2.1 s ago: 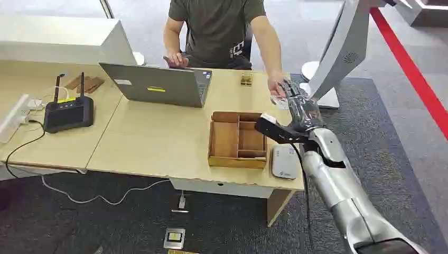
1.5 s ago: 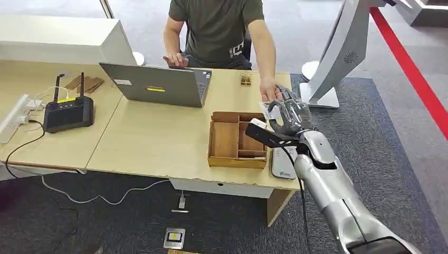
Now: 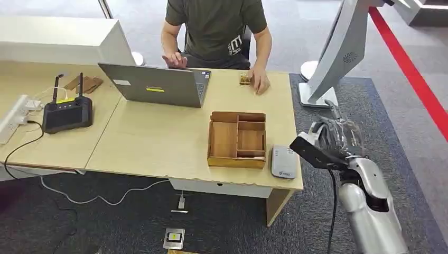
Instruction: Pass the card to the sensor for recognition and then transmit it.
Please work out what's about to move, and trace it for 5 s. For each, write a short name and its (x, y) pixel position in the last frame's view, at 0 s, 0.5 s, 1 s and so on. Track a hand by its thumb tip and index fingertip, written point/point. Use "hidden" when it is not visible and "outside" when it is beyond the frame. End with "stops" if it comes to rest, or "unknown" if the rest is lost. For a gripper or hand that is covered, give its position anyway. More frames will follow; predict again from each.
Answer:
white printed ID card: (309, 138) (298, 148) (287, 159) (280, 162) (277, 162) (278, 162) (280, 161) (281, 157) (280, 129) (270, 108) (253, 101)
robot hand: (312, 138)/(311, 130) (301, 148)/(299, 140) (289, 158)/(288, 150) (280, 163)/(279, 155) (274, 166)/(274, 158) (276, 165)/(275, 157) (279, 164)/(278, 156) (279, 160)/(278, 152) (281, 130)/(280, 122) (273, 109)/(271, 99) (255, 102)/(254, 92)
human hand on the right: (249, 79)/(255, 90) (249, 78)/(255, 90) (249, 78)/(255, 90) (249, 78)/(255, 90) (249, 78)/(255, 90) (249, 78)/(255, 90) (249, 78)/(255, 90) (249, 78)/(255, 90) (248, 78)/(256, 89) (243, 80)/(251, 90) (235, 83)/(241, 93)

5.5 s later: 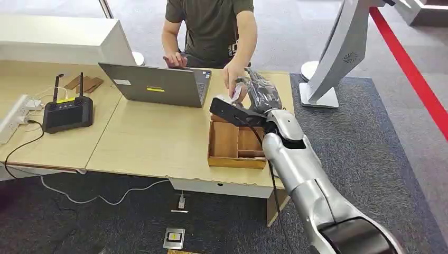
white printed ID card: (237, 93) (240, 73) (255, 71) (267, 76) (266, 76) (262, 80) hidden hidden hidden hidden hidden
robot hand: (237, 96)/(237, 84) (244, 100)/(250, 77) (251, 140)/(258, 96) (240, 163)/(243, 114) (230, 175)/(226, 130) (231, 180)/(227, 138) (236, 175)/(230, 137) (240, 175)/(235, 139) (243, 174)/(239, 138) (245, 172)/(241, 136) (247, 169)/(244, 138)
human hand on the right: (227, 86)/(232, 97) (237, 69)/(242, 73) (252, 65)/(257, 68) (260, 71)/(266, 73) (262, 71)/(266, 72) (258, 73)/(264, 78) (254, 79)/(263, 89) stops

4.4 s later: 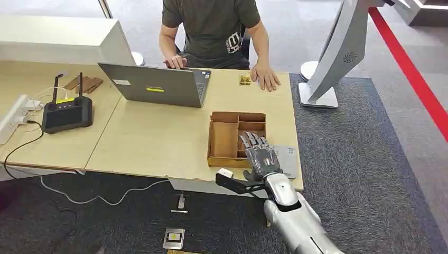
robot hand: (244, 172)/(240, 136) (246, 171)/(243, 135) (250, 162)/(248, 146) (249, 160)/(248, 150) (250, 153)/(247, 143) (249, 144)/(246, 136) (246, 142)/(248, 121) (259, 136)/(264, 101) (249, 154)/(249, 110) (236, 172)/(229, 127) (232, 181)/(221, 140)

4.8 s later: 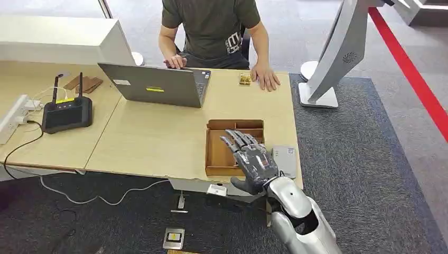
thin beige card: (245, 164) hidden hidden hidden hidden hidden hidden (245, 164) (245, 162) (245, 155) (251, 135)
robot hand: (232, 180)/(221, 138) (232, 182)/(221, 143) (233, 186)/(223, 147) (235, 186)/(225, 148) (236, 182)/(226, 146) (238, 181)/(227, 145) (239, 180)/(229, 145) (241, 176)/(233, 145) (244, 168)/(238, 152) (245, 160)/(241, 151) (251, 140)/(249, 130)

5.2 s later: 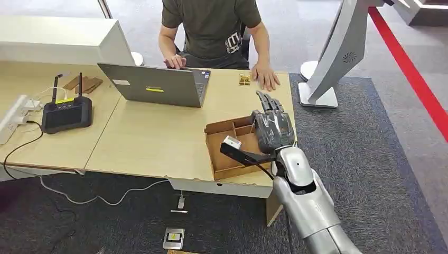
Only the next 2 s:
thin beige card: (255, 123) (244, 79) (242, 84) (234, 74) (226, 70)
robot hand: (255, 128)/(253, 118) (247, 84)/(246, 72) (244, 92)/(242, 81) (242, 100)/(242, 68) (309, 102)/(328, 78)
human hand on the right: (253, 79)/(262, 88) (246, 67)/(252, 73) (236, 82)/(244, 84) (230, 72)/(235, 76) (226, 65)/(229, 69)

